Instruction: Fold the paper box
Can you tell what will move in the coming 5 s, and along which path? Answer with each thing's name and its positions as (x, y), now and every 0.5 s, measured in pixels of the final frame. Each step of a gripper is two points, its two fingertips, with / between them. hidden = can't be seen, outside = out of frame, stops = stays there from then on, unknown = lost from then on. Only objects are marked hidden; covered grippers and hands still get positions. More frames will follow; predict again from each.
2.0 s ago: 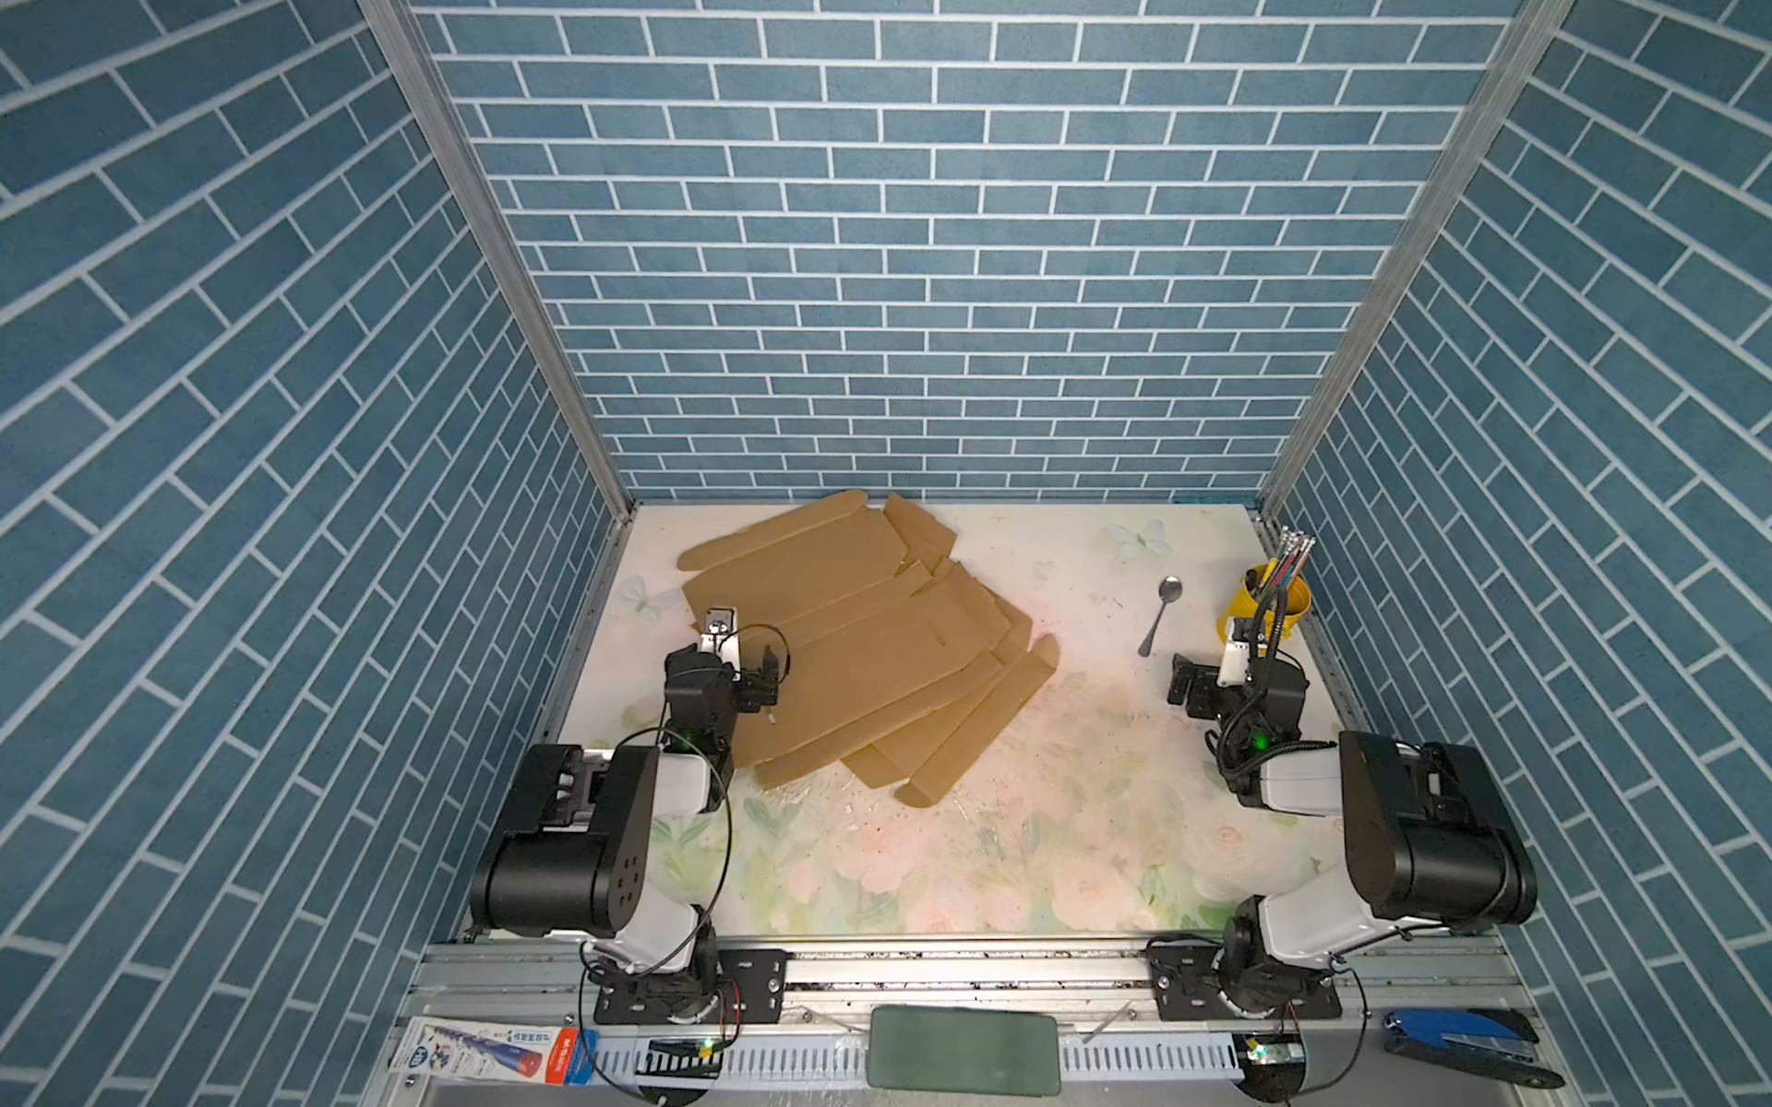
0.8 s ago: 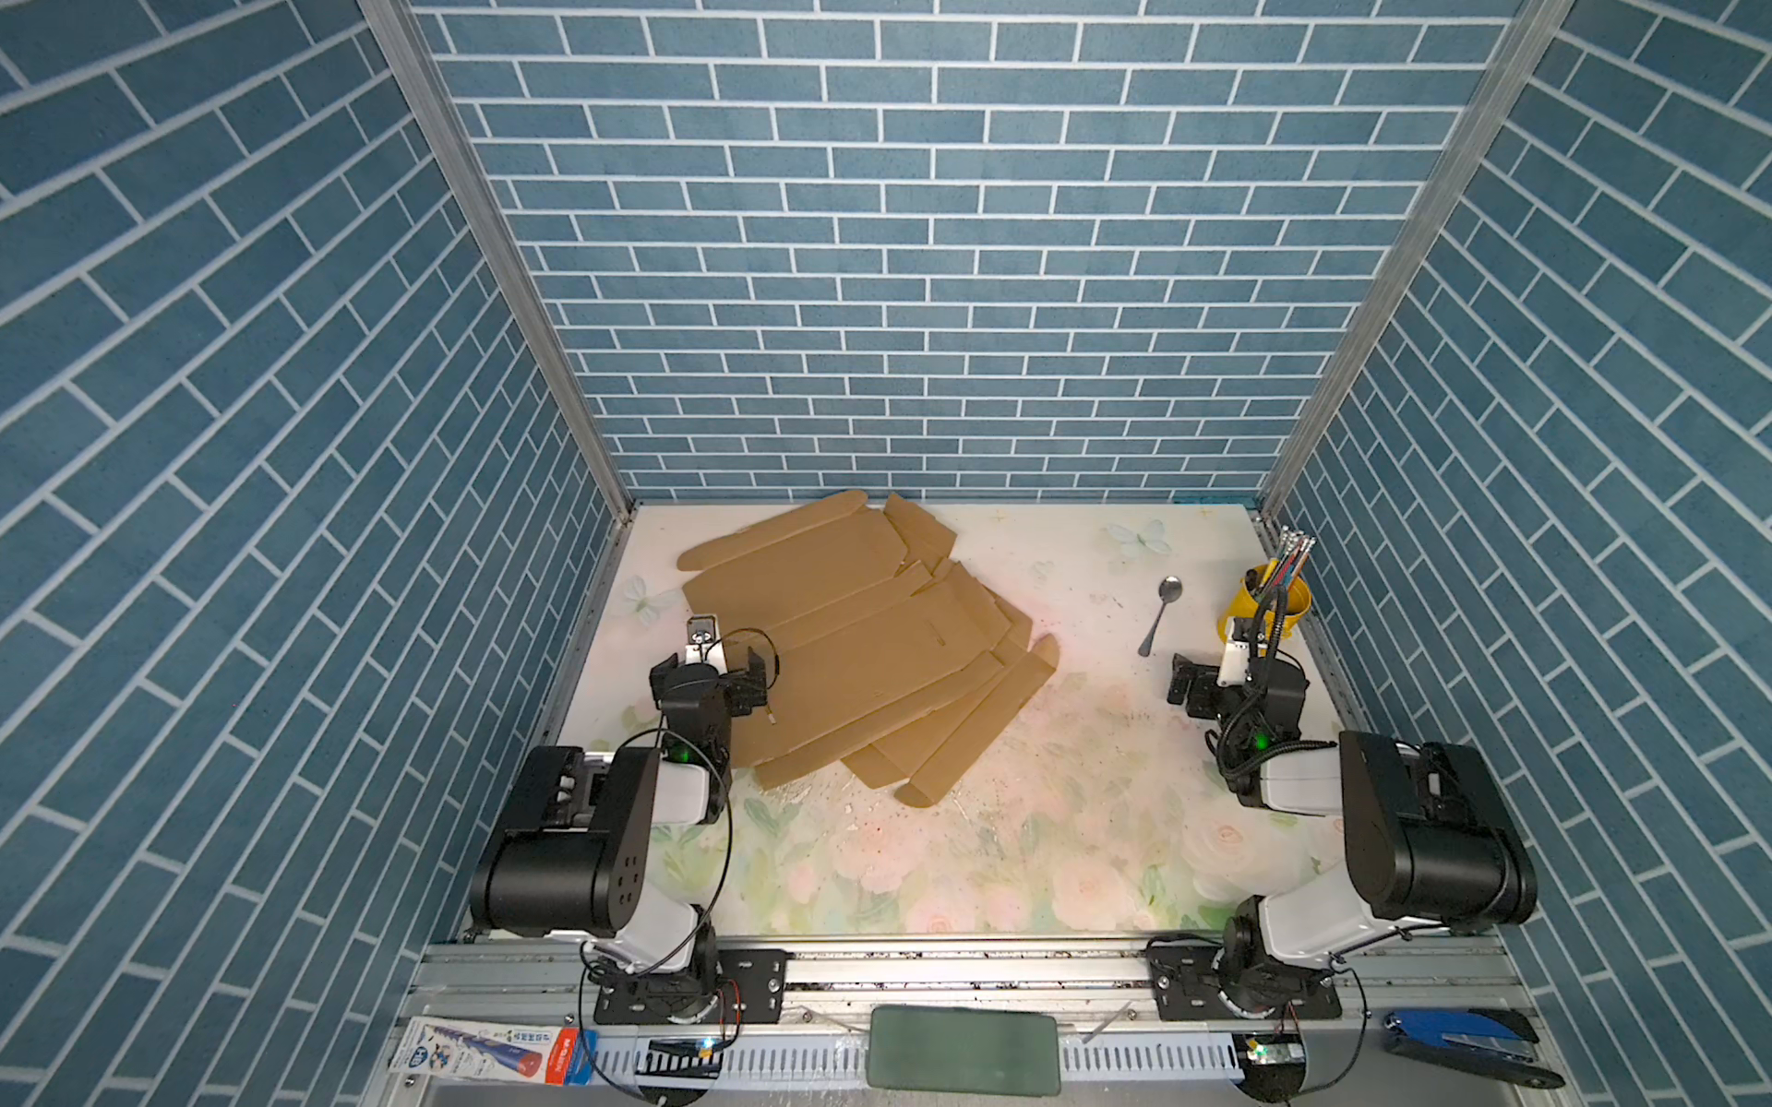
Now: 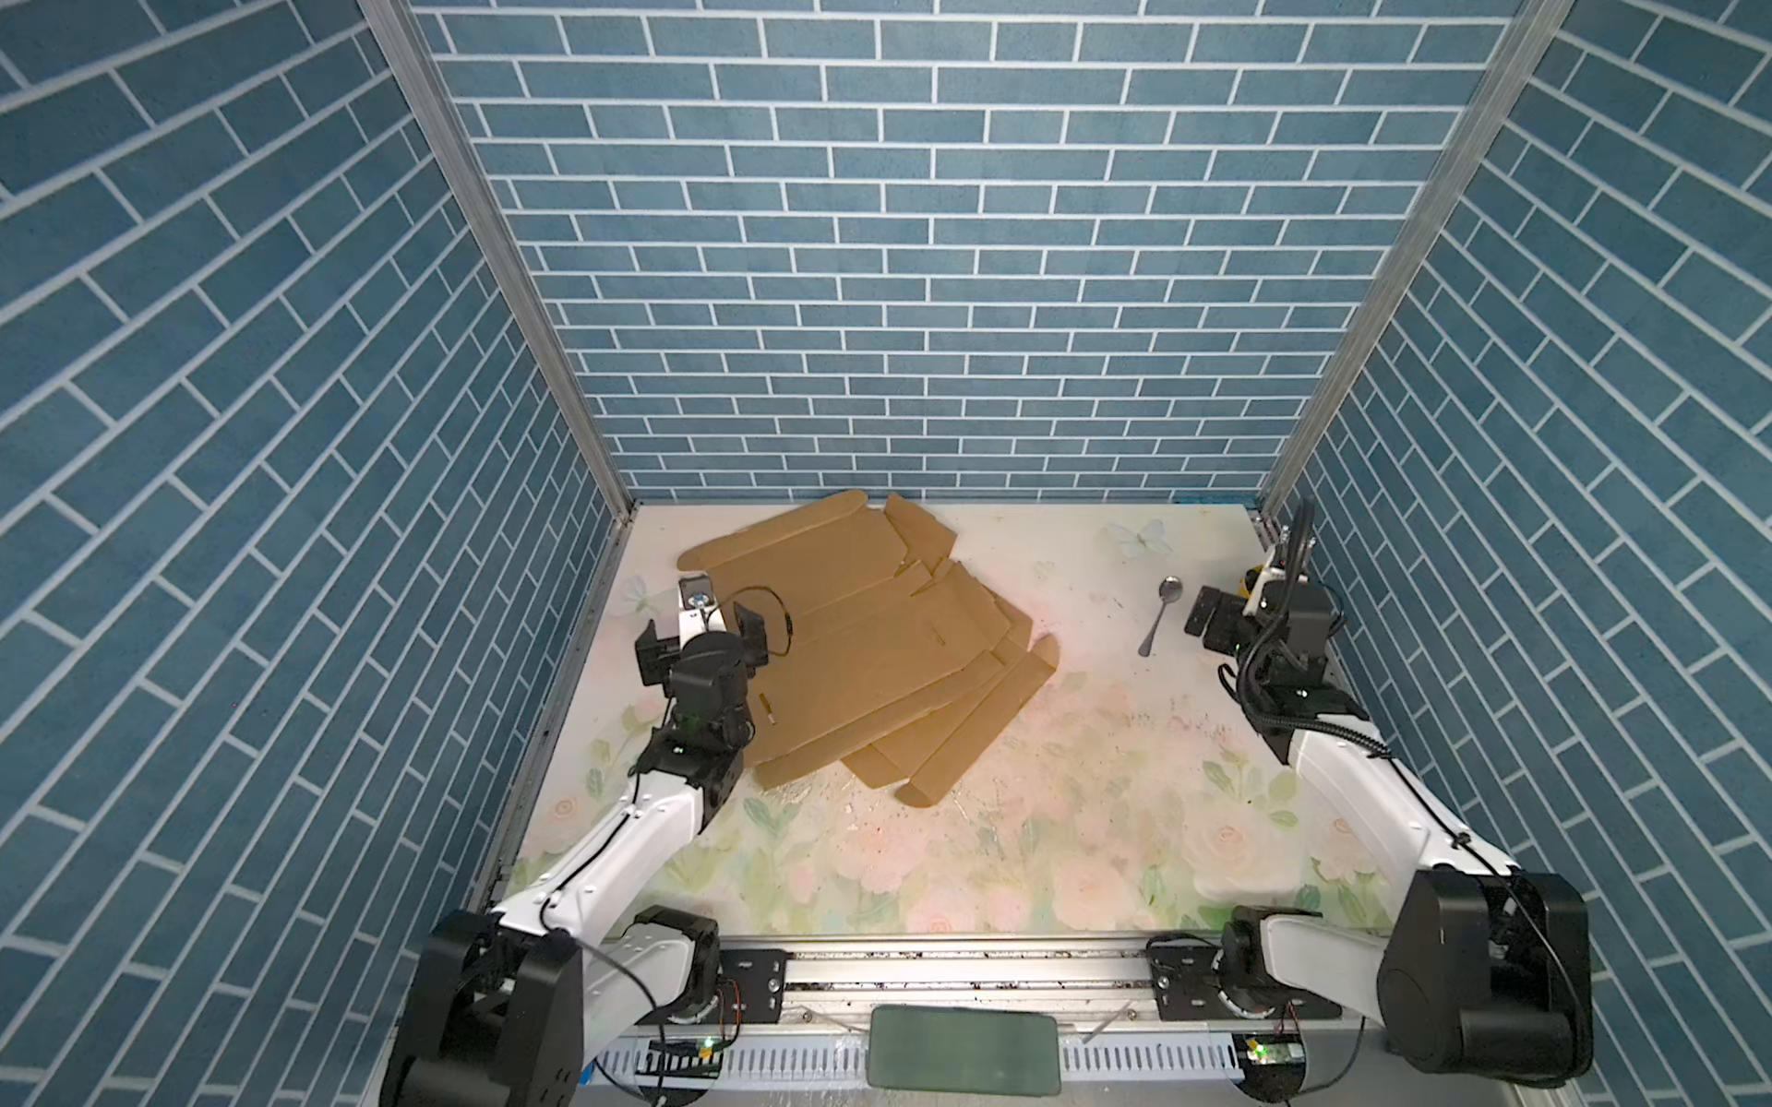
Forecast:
brown cardboard box: (845, 642) (845, 642) (845, 642) (845, 642) (852, 645) (870, 653) (906, 690) (921, 695) stops
robot's left gripper: (658, 625)/(734, 610) (711, 594)/(776, 585) (801, 637)/(847, 633) (814, 655)/(845, 646) (825, 674)/(849, 665) (771, 546)/(806, 539) (848, 580)/(881, 578) (871, 649)/(900, 646) (862, 692)/(886, 687) stops
robot's right gripper: (1208, 594)/(1280, 616) (1140, 624)/(1178, 656) (1037, 658)/(1073, 685) (949, 680)/(976, 705) (926, 676)/(932, 683) (954, 604)/(955, 604) (1050, 622)/(1050, 622) (1055, 635)/(1090, 647) (1046, 703)/(1082, 724) (1049, 711)/(1061, 717) (1052, 706)/(1080, 713)

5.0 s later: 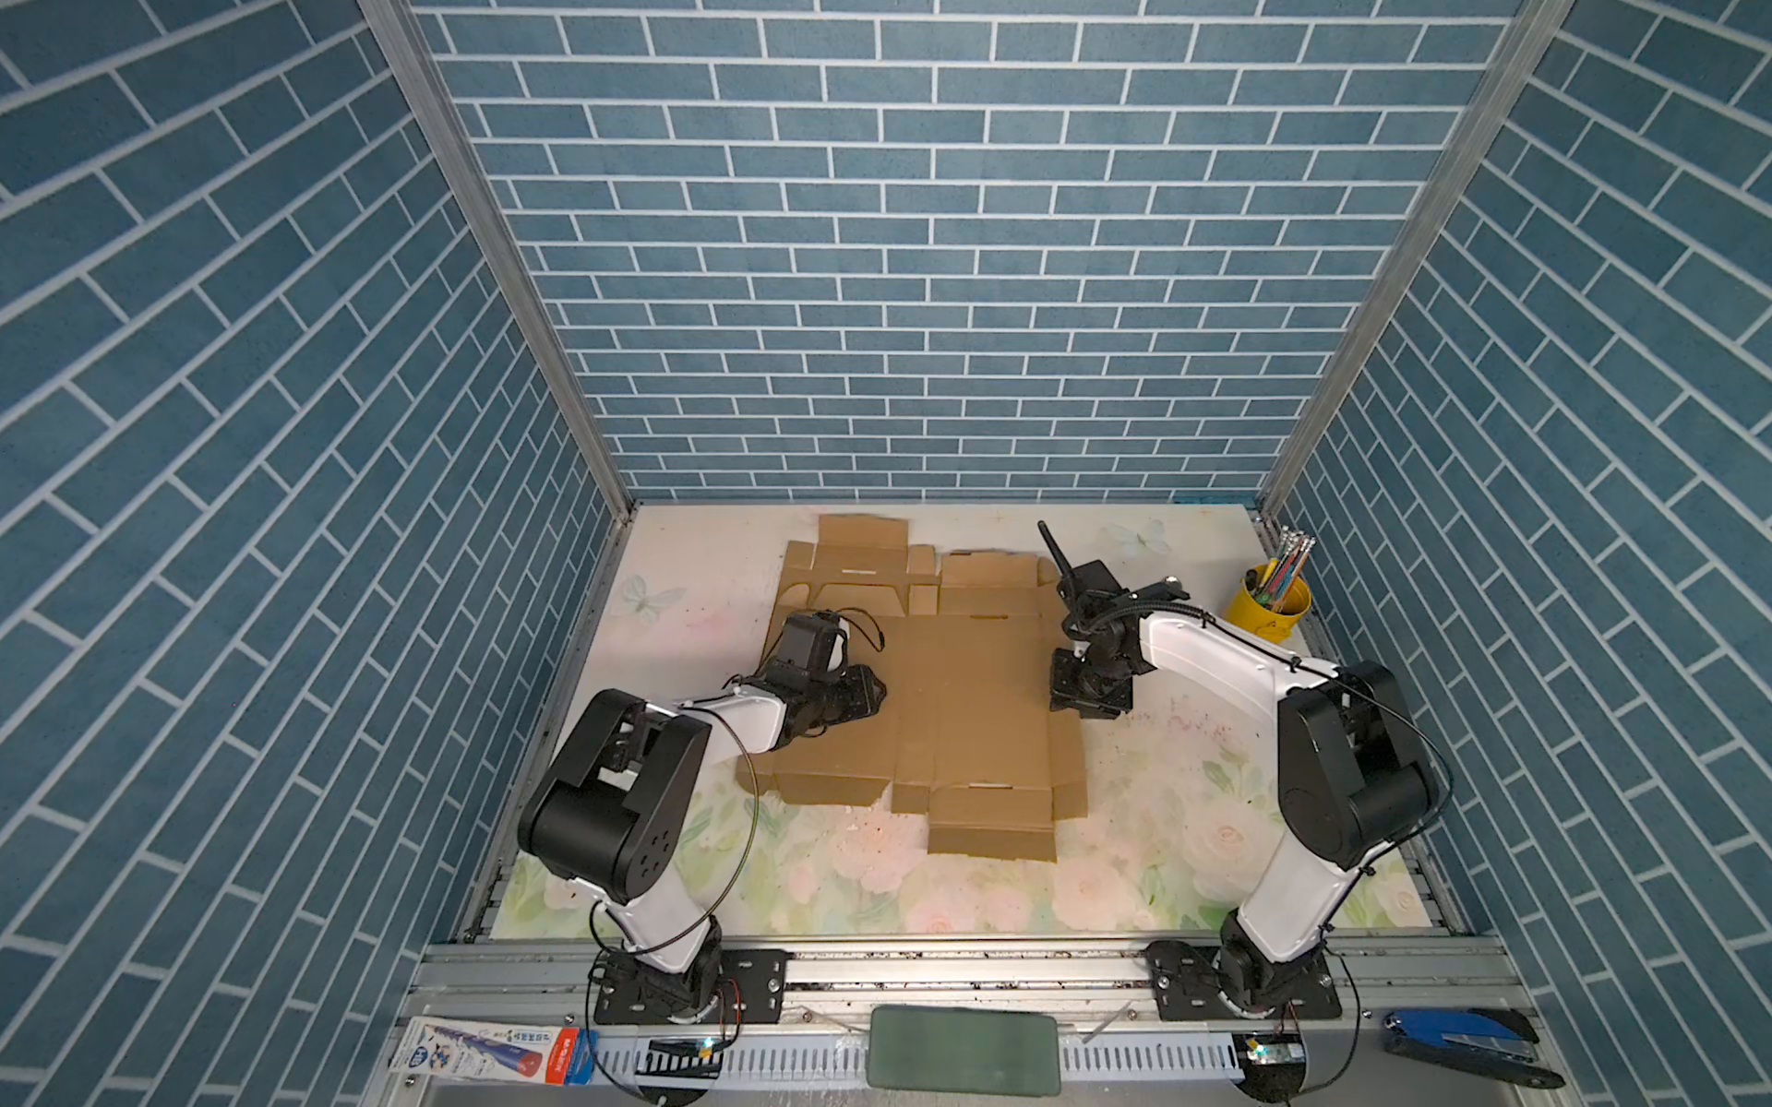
brown cardboard box: (927, 697) (927, 697) (927, 697) (927, 697) (939, 695) (1000, 684) (1004, 708) (1000, 717) (999, 704) stops
robot's left gripper: (863, 697)/(885, 691) (863, 697)/(885, 691) (864, 696)/(886, 691) (867, 696)/(888, 690) (860, 629)/(885, 625) (797, 524)/(831, 521) (786, 557)/(825, 550) (867, 580)/(906, 581) (891, 575)/(928, 573) (892, 576)/(923, 571) (773, 539)/(803, 531)
robot's right gripper: (1052, 706)/(1080, 713) (1046, 712)/(1091, 727) (1033, 736)/(1059, 744) (1030, 725)/(1052, 730) (1053, 687)/(1054, 687) (1081, 584)/(1082, 582) (1050, 600)/(1050, 598) (1043, 589)/(1044, 588) stops

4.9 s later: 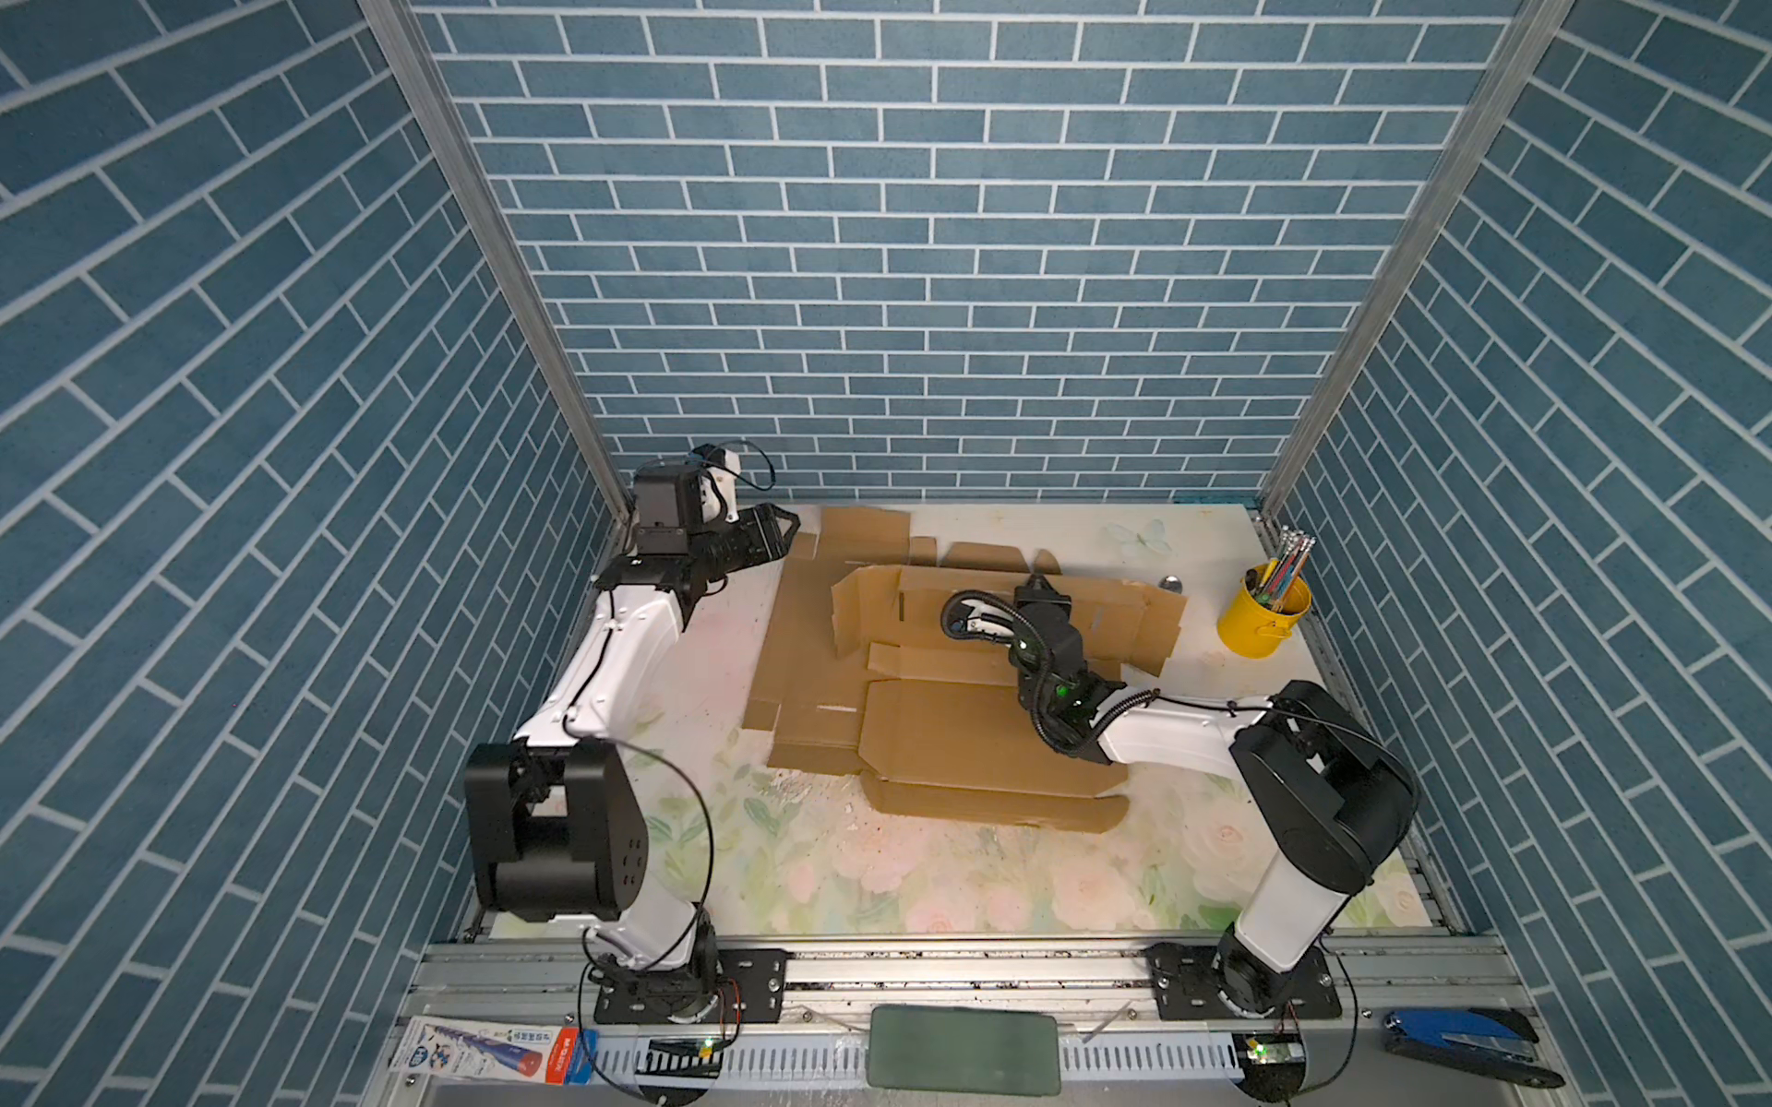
robot's left gripper: (769, 529)/(799, 520) (825, 593)/(857, 594) (864, 633)/(894, 645) (874, 618)/(903, 633) (882, 614)/(907, 626) (893, 613)/(894, 614) (875, 620)/(877, 621) stops
robot's right gripper: (1037, 578)/(1037, 577) (1033, 578)/(1033, 577) (1032, 584)/(1032, 583) (1032, 588)/(1032, 587) (1032, 589)/(1032, 588) (1034, 591)/(1034, 589) (1040, 641)/(1058, 607) (1090, 589)/(1132, 596) (1048, 602)/(1095, 619) (1059, 591)/(1086, 612) (1190, 574)/(1216, 588)

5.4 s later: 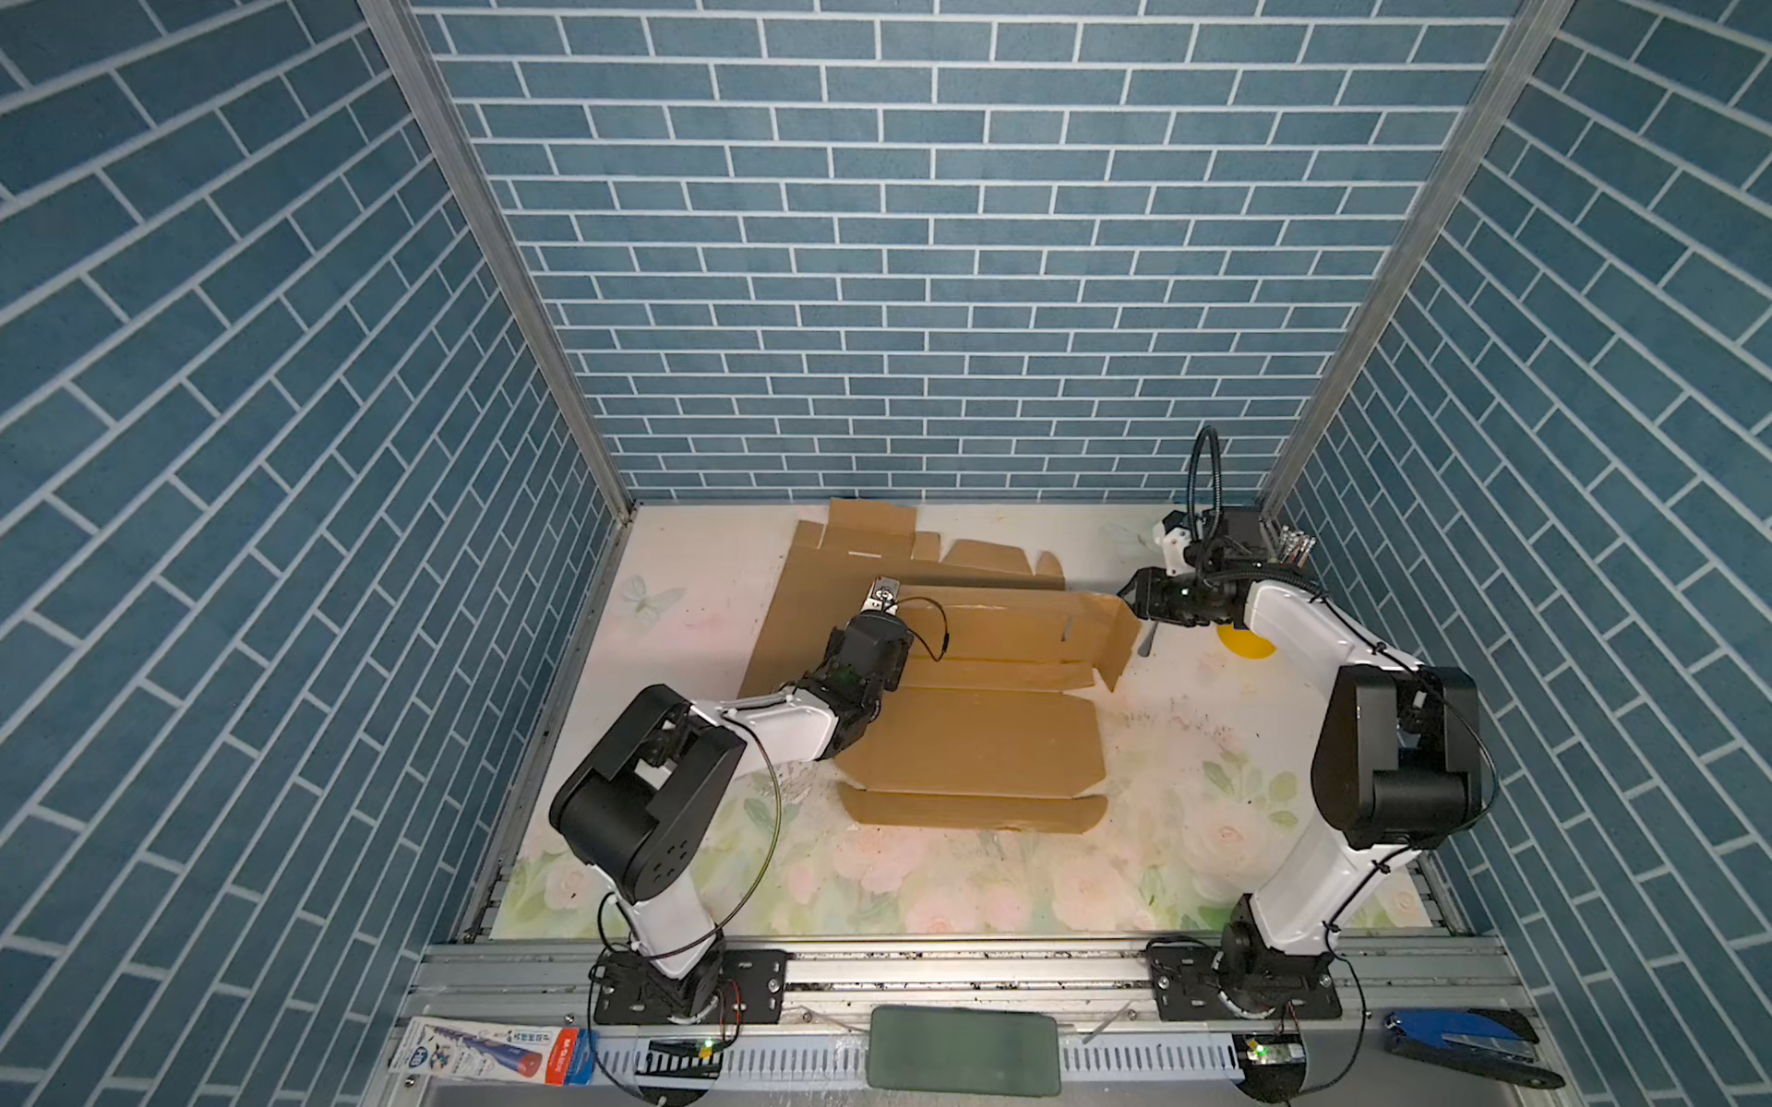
brown cardboard box: (977, 703) (965, 713) (958, 720) (956, 720) (955, 720) (942, 727) (942, 719) (952, 710) stops
robot's right gripper: (1121, 597)/(1146, 602) (1096, 618)/(1117, 616) (1094, 637)/(1112, 635) (1076, 634)/(1092, 638) (1080, 667)/(1105, 668) (1069, 694)/(1102, 689) (1047, 694)/(1080, 688) (1053, 689)/(1088, 683) (1111, 697)/(1135, 701) (1068, 725)/(1072, 726) (1075, 711)/(1082, 713)

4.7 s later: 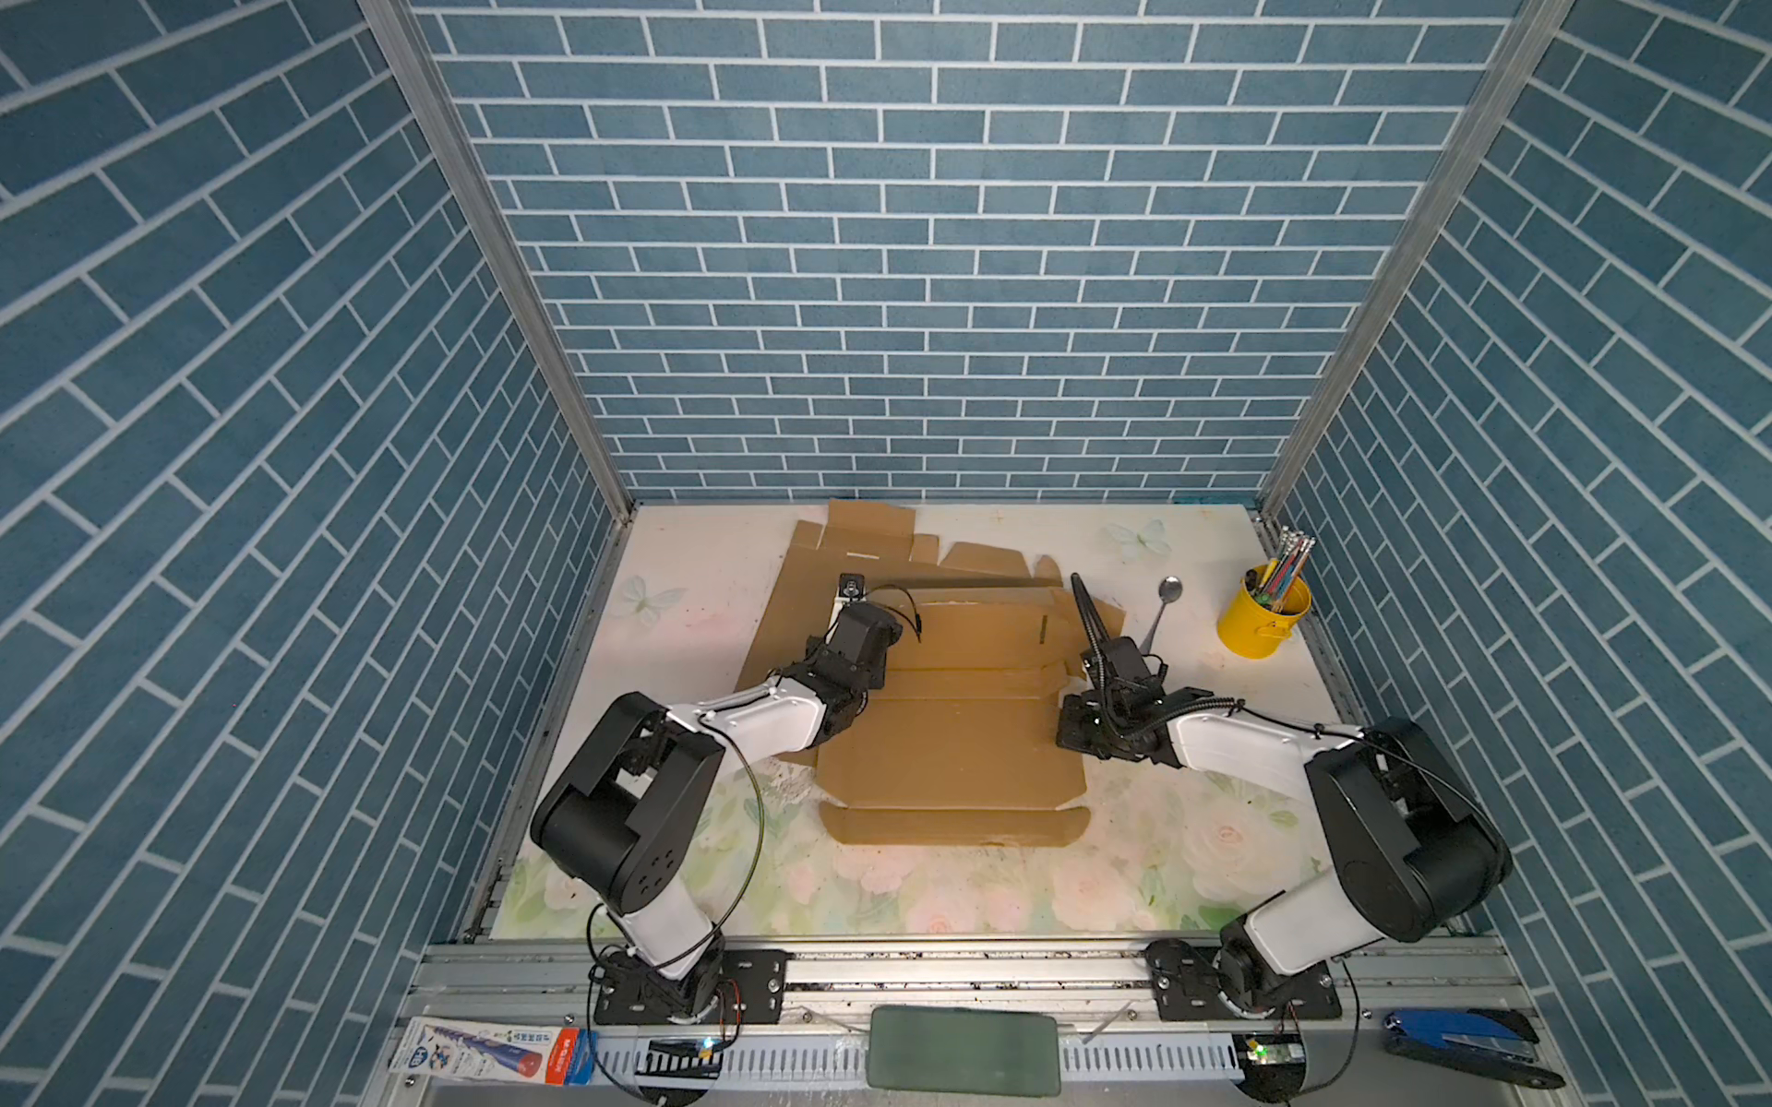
robot's right gripper: (1064, 731)/(1067, 732) (1147, 643)/(1156, 647) (1099, 648)/(1111, 650) (1059, 664)/(1069, 663) (1041, 667)/(1059, 663) (1042, 692)/(1063, 685) (1032, 655)/(1060, 648) (1026, 623)/(1051, 616) (1043, 603)/(1045, 603) stops

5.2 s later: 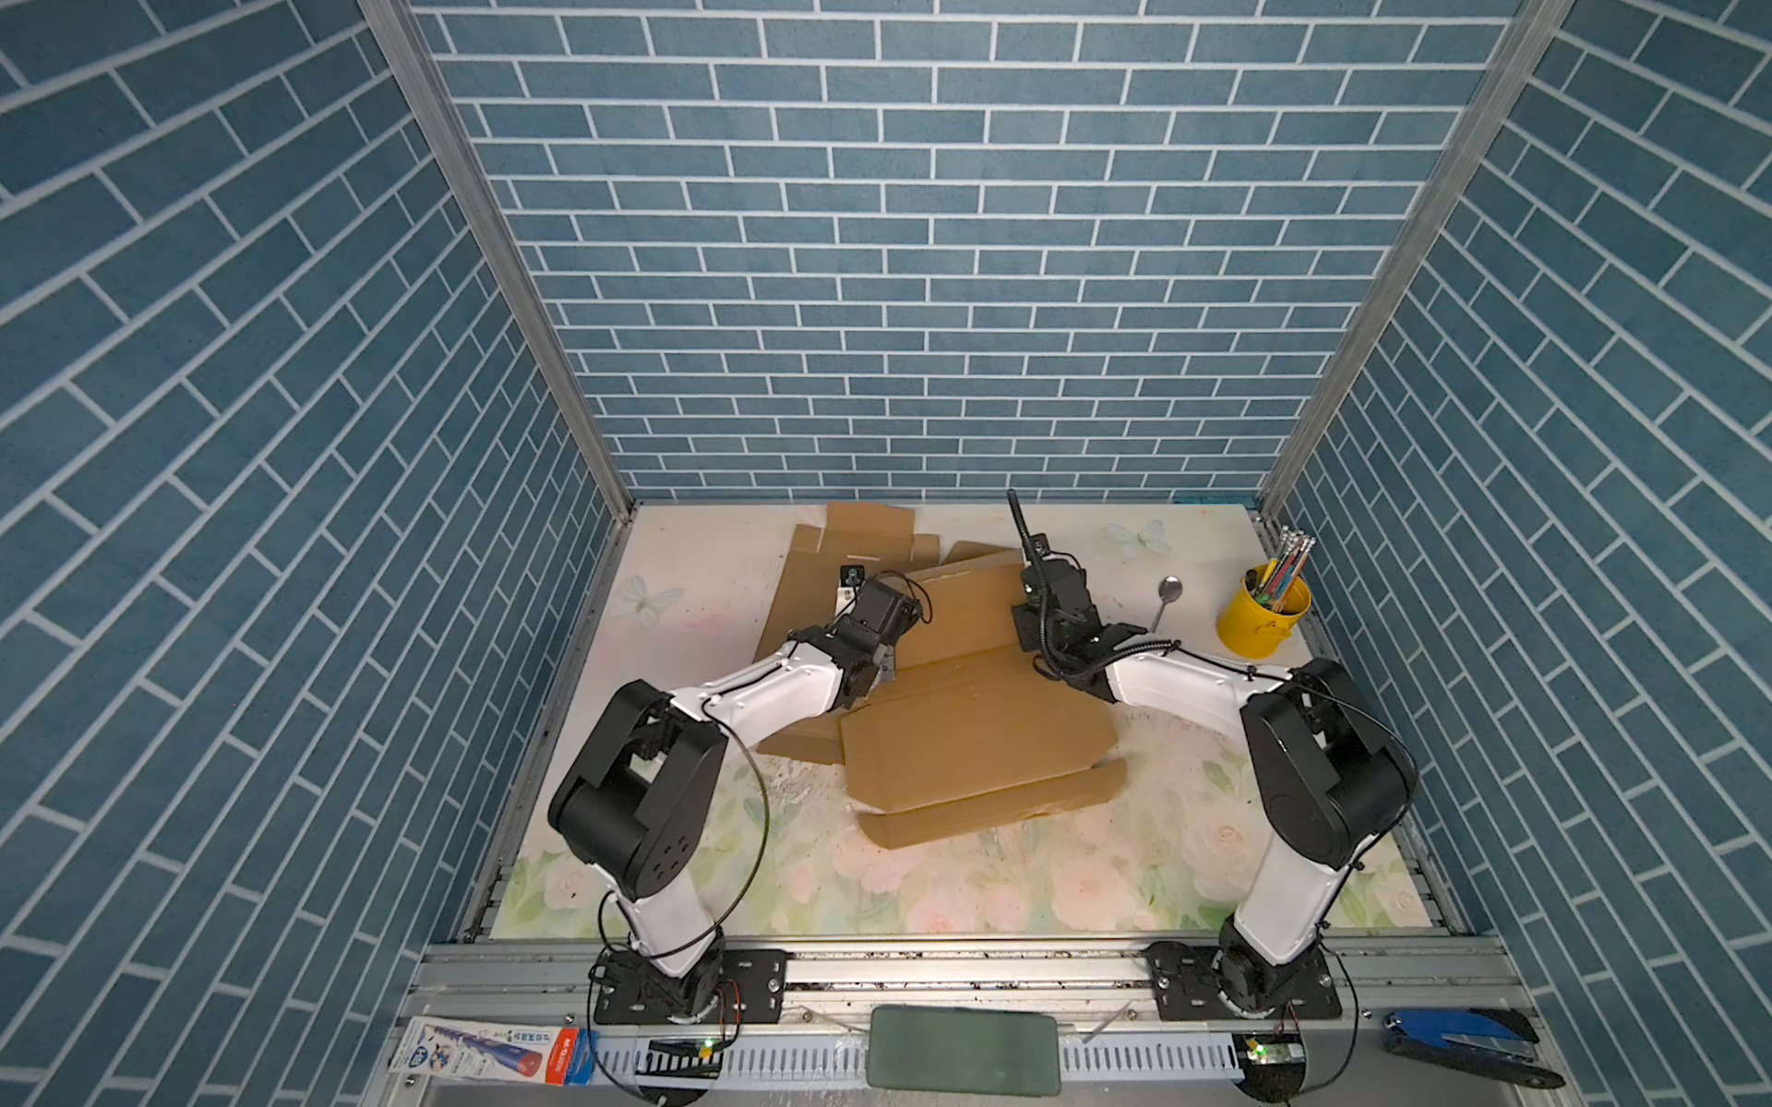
brown cardboard box: (977, 697) (1005, 717) (1033, 736) (1028, 743) (1013, 738) (995, 710) (978, 669) (960, 638) (966, 631) (976, 632) (983, 634)
robot's left gripper: (847, 647)/(861, 646) (840, 630)/(891, 634) (885, 621)/(933, 636) (900, 664)/(937, 673) (900, 680)/(926, 684) (893, 697)/(903, 696) (894, 691)/(896, 690) (855, 684)/(856, 683) (868, 703)/(874, 696) (883, 715)/(889, 708) (886, 725)/(900, 710)
robot's right gripper: (1043, 597)/(1045, 597) (1044, 588)/(1046, 588) (1039, 610)/(1040, 609) (1010, 638)/(1017, 625) (994, 621)/(1011, 600) (1019, 547)/(1058, 532) (1129, 575)/(1177, 576) (1155, 587)/(1204, 599) (1116, 684)/(1153, 708) (1027, 708)/(1066, 736) (1017, 739)/(1041, 754)

